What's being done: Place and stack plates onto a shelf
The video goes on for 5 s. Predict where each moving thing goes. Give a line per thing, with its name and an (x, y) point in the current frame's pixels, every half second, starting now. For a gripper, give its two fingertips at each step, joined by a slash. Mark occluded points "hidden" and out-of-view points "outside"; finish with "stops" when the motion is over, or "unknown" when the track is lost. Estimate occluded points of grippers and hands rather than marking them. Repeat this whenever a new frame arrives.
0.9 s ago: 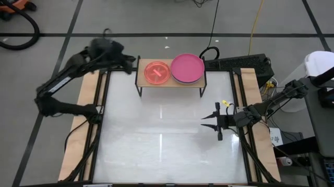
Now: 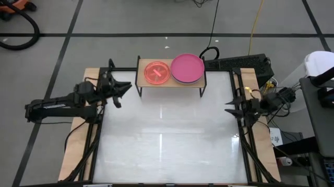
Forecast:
robot's left gripper: (131, 82)/(132, 84) (134, 91)/(135, 93) (134, 95)/(135, 97) stops
robot's right gripper: (226, 109)/(225, 104) (217, 116)/(217, 112) (215, 116)/(215, 112) stops

